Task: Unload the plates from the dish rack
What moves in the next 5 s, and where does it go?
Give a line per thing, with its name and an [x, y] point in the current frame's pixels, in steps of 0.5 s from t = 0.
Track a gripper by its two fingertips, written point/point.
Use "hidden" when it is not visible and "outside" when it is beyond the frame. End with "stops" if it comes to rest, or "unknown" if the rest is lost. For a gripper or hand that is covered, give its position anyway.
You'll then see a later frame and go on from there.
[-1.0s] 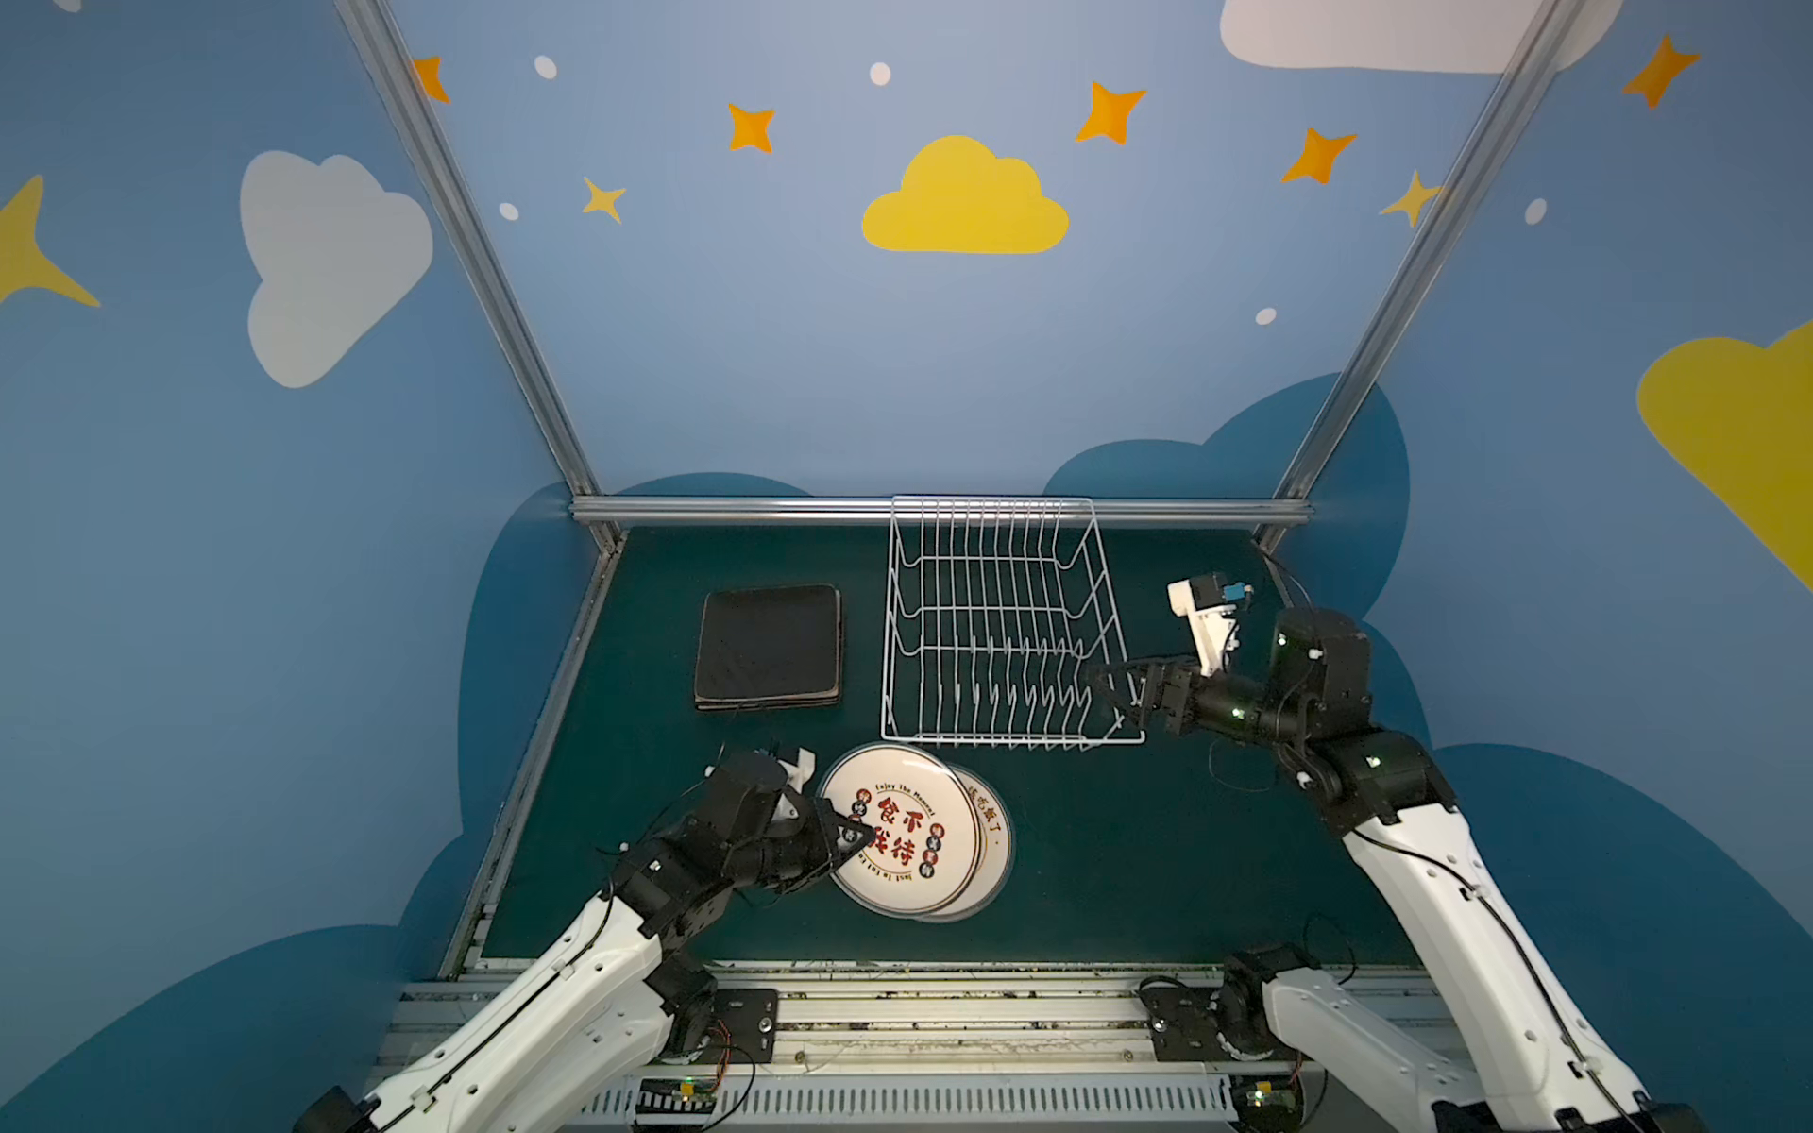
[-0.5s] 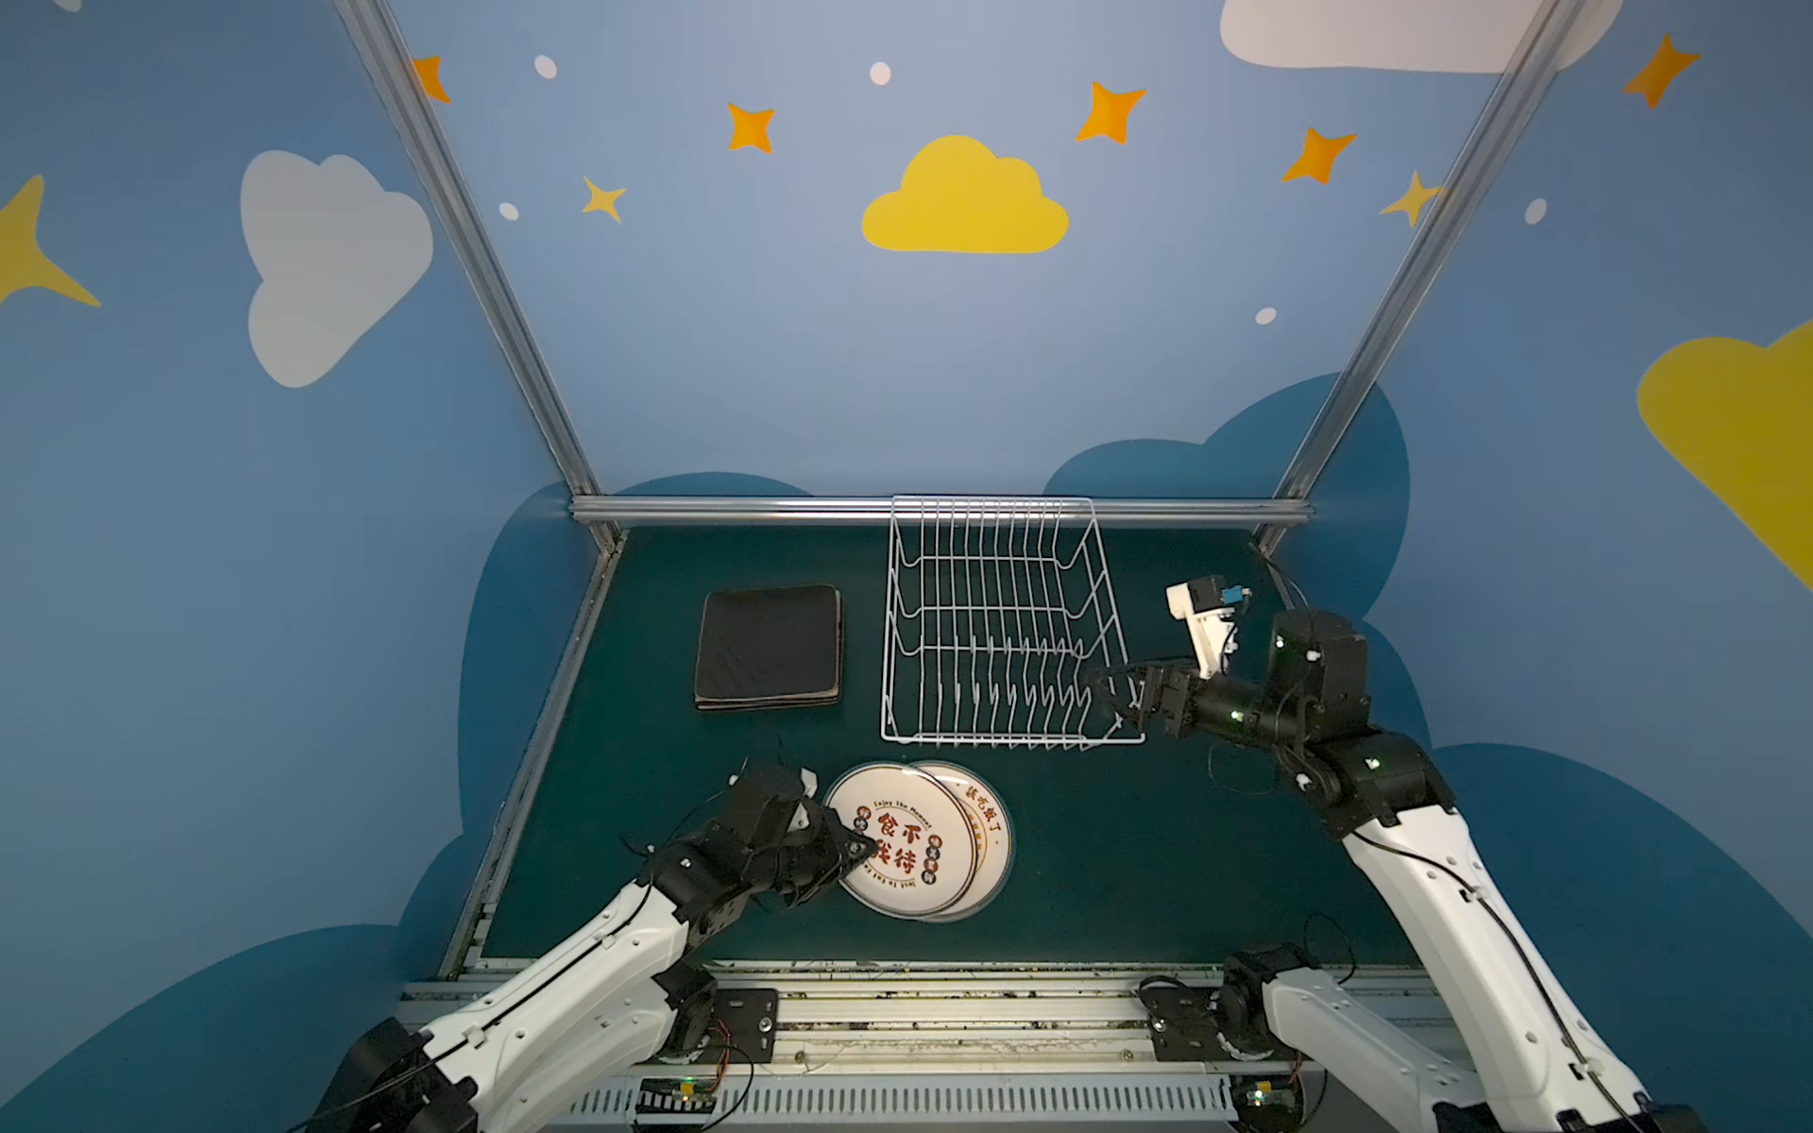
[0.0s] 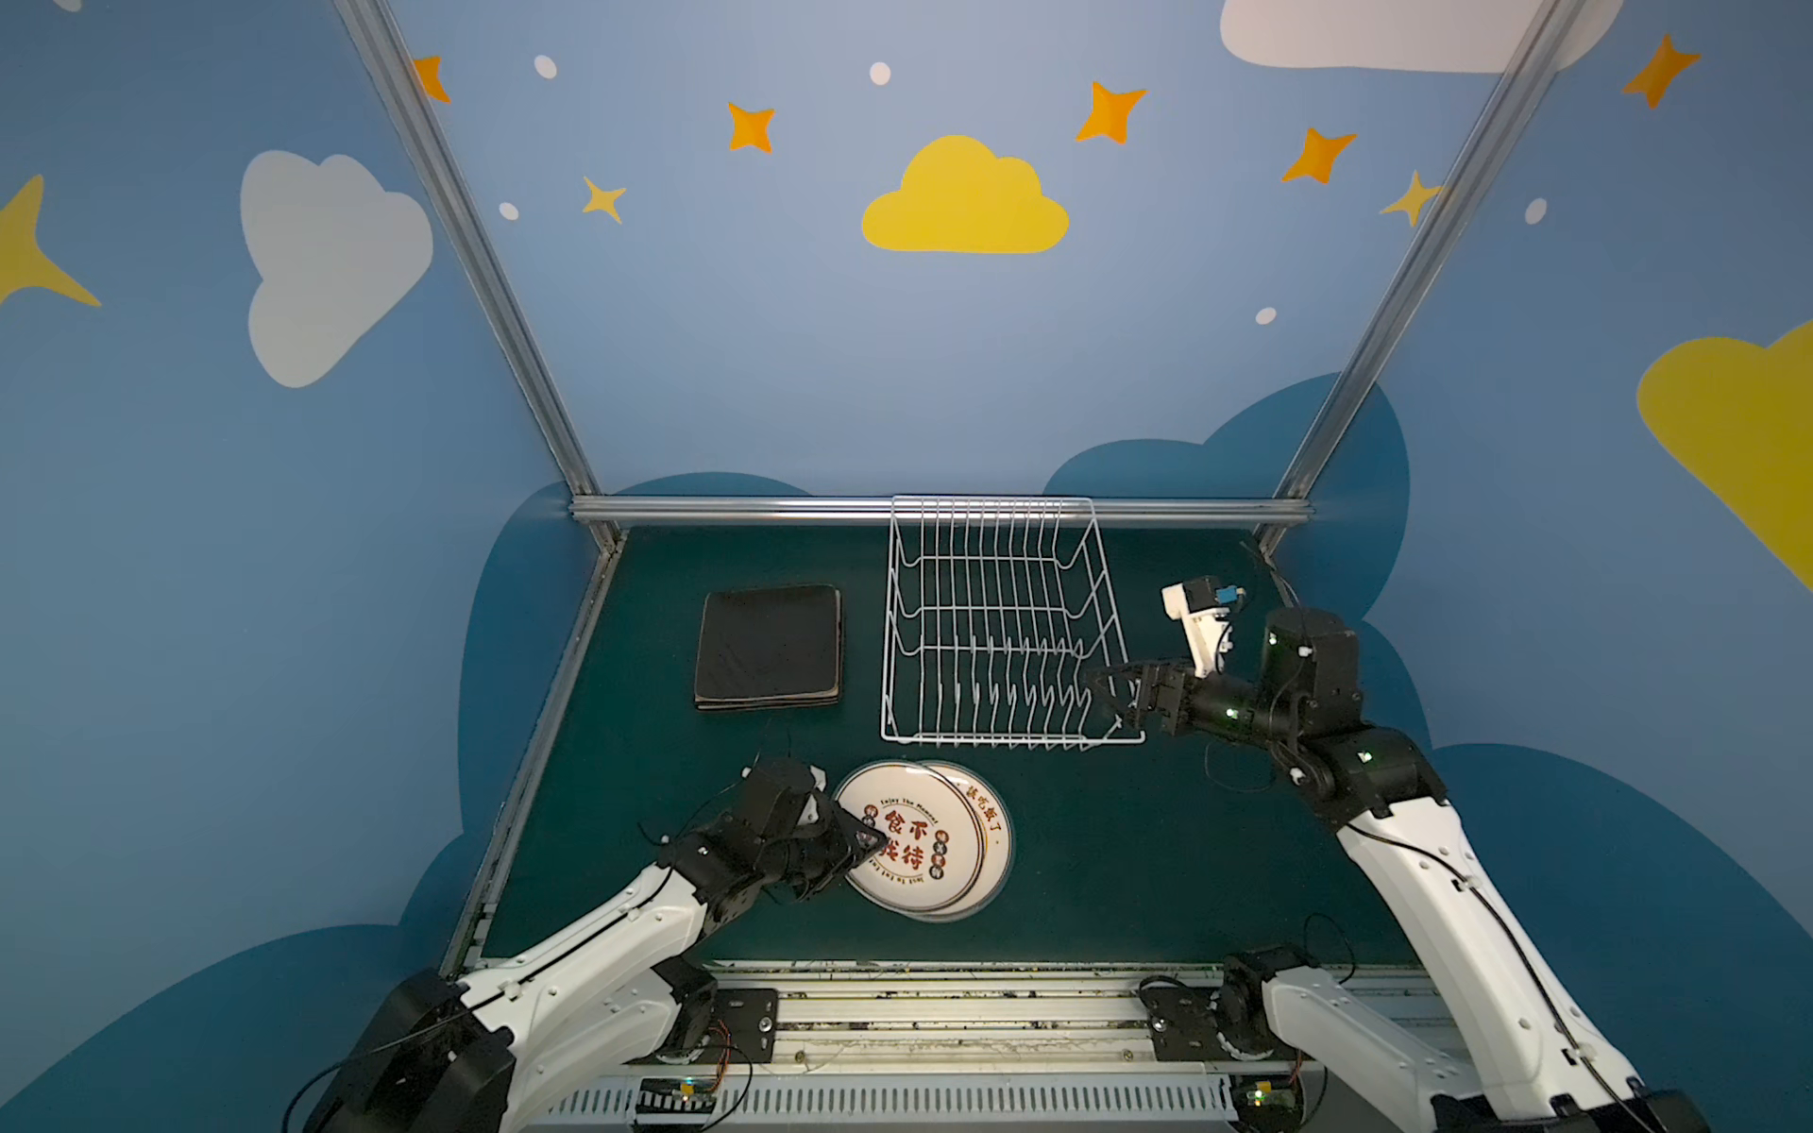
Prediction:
left gripper: [889, 836]/[878, 847] [907, 826]/[875, 849] [919, 818]/[874, 847] [917, 821]/[873, 846] [916, 821]/[875, 845] [903, 777]/[885, 809] [802, 722]/[802, 756] [762, 736]/[762, 770] [762, 717]/[762, 751] [761, 705]/[761, 736] [768, 705]/[768, 734]
right gripper: [1082, 674]/[1093, 705] [1079, 671]/[1091, 705] [1079, 671]/[1091, 705] [1079, 671]/[1091, 705] [1079, 671]/[1091, 705] [1082, 671]/[1093, 703] [1170, 688]/[1167, 722] [1204, 731]/[1198, 759] [1193, 711]/[1187, 739] [1178, 692]/[1173, 723] [1170, 694]/[1167, 725]

